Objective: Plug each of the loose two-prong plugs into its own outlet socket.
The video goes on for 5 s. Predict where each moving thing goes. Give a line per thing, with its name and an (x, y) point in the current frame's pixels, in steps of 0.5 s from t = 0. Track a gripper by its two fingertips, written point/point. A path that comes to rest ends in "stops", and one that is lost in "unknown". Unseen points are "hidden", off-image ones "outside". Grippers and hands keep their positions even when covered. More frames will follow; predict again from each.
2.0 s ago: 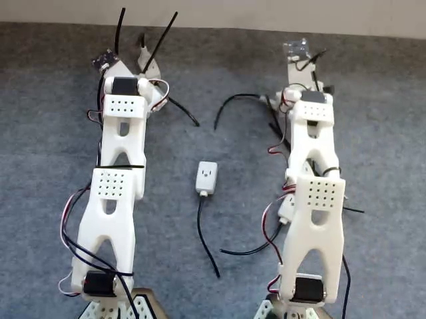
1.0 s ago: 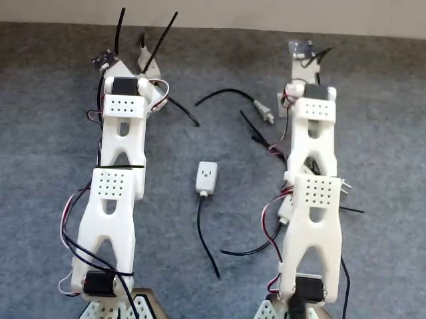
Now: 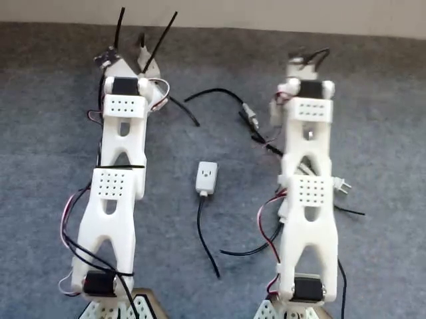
left gripper: (128, 100)/(142, 92) (163, 106)/(177, 102) (198, 112)/(211, 112) (182, 101)/(196, 99) (135, 97)/(148, 90) (124, 97)/(137, 88) stops
right gripper: (298, 128)/(284, 126) (350, 136)/(337, 132) (401, 144)/(389, 137) (368, 129)/(355, 124) (331, 103)/(317, 100) (304, 109)/(291, 109) (278, 123)/(266, 126) (264, 136)/(252, 141) (270, 141)/(258, 146) (276, 135)/(264, 140) (282, 121)/(269, 125)

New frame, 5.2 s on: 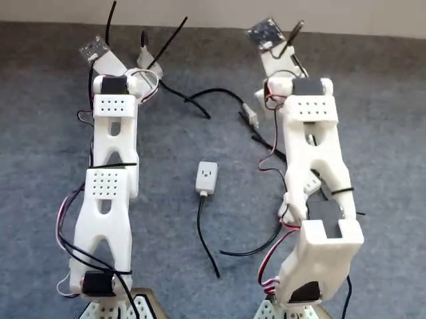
white two-prong plug with black cord: (233, 104) (233, 104) (233, 104) (233, 104) (233, 104) (233, 104) (233, 105) (233, 106) (234, 107) (238, 113) (244, 118)
left gripper: (122, 97)/(135, 88) (121, 96)/(135, 87) (122, 98)/(136, 88) (122, 97)/(136, 88) (124, 98)/(136, 88) (166, 96)/(182, 90) (169, 104)/(185, 99) (166, 105)/(182, 102) (162, 102)/(178, 100) (162, 111)/(178, 111) (169, 115)/(184, 118)
right gripper: (286, 113)/(273, 116) (291, 122)/(278, 125) (290, 130)/(277, 132) (288, 130)/(276, 132) (315, 116)/(302, 114) (356, 127)/(343, 122) (364, 156)/(352, 151) (369, 173)/(357, 167) (369, 175)/(356, 170) (373, 190)/(351, 182) (376, 199)/(349, 188)

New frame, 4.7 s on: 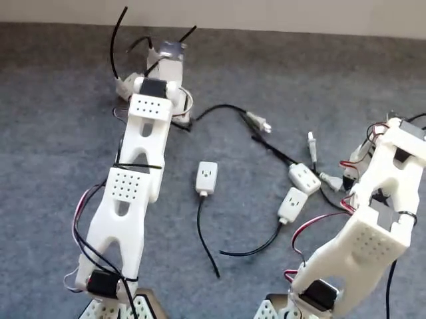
white two-prong plug with black cord: (241, 116) (245, 119) (245, 119) (250, 121) (263, 128) (266, 131) (266, 131) (266, 131) (266, 127) (274, 77) (306, 31)
left gripper: (161, 116)/(176, 118) (167, 112)/(182, 114) (151, 106)/(166, 101) (174, 114)/(190, 115) (180, 116)/(196, 115) (158, 112)/(174, 108) (133, 109)/(149, 101) stops
right gripper: (376, 199)/(349, 188) (373, 193)/(348, 183) (359, 168)/(341, 163) (357, 165)/(340, 162) (360, 163)/(344, 161) (345, 154)/(329, 152) (319, 159)/(308, 166) (296, 154)/(286, 162) (297, 130)/(289, 139) (308, 87)/(300, 95) (321, 45)/(310, 48)

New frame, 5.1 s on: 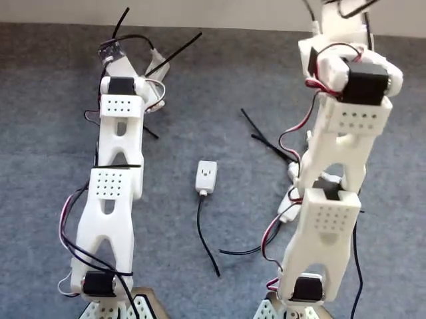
white two-prong plug with black cord: (313, 23) (230, 12) (163, 70) (101, 146) (77, 176) stops
white outlet socket with black cord: (206, 193) (206, 193) (206, 193) (206, 193) (206, 193) (206, 193) (206, 193) (206, 193) (203, 193) (195, 199) (190, 195)
left gripper: (132, 108)/(148, 100) (86, 96)/(101, 88) outside outside outside outside (125, 120)/(152, 116) (160, 159)/(192, 161) (164, 163)/(195, 166) (150, 147)/(172, 151) (151, 158)/(176, 169)
right gripper: (324, 37)/(312, 39) (244, 29)/(226, 32) (183, 54)/(166, 59) (127, 86)/(112, 94) (182, 89)/(169, 90) (290, 114)/(281, 112) (320, 142)/(314, 144) (306, 169)/(300, 170) stops

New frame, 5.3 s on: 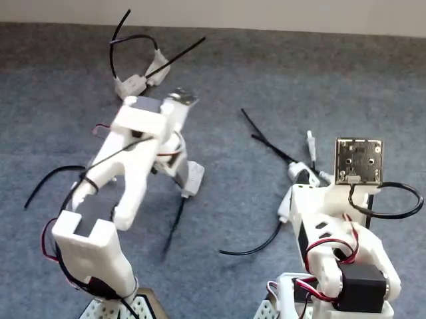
white two-prong plug with black cord: (77, 176) (77, 176) (77, 176) (77, 176) (79, 175) (102, 165) (129, 161) (130, 171) (131, 180) (144, 169) (164, 144)
white outlet socket with black cord: (187, 193) (178, 192) stops
left gripper: (153, 172)/(183, 188) (122, 156)/(150, 167) (89, 163)/(98, 188) (99, 166)/(106, 181) (100, 168)/(103, 179) (121, 157)/(124, 166) (147, 155)/(149, 164) (148, 166)/(148, 175) (149, 177)/(147, 186) (157, 165)/(156, 173) (169, 137)/(172, 143)

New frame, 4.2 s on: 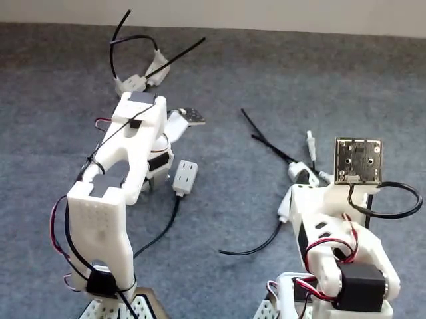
white two-prong plug with black cord: (132, 184) (152, 159) (172, 134) (196, 121) (233, 155) (235, 160) (235, 160) (230, 166) (224, 178) (222, 181) (212, 175)
left gripper: (149, 181)/(146, 191) (161, 154)/(163, 161) (174, 126)/(179, 131) (190, 111)/(199, 116) (223, 144)/(236, 155) (226, 148)/(238, 159) (227, 150)/(238, 160) (228, 151)/(238, 159) (230, 154)/(238, 160) (230, 155)/(238, 161) (215, 147)/(224, 153)
right gripper: (308, 170)/(302, 171) (307, 170)/(301, 171) (306, 170)/(300, 171) (300, 165)/(294, 167) (276, 144)/(267, 146) (234, 163)/(227, 167) (218, 163)/(212, 166) (237, 143)/(231, 146) (269, 123)/(262, 124) (255, 126)/(248, 127) (256, 135)/(250, 136)

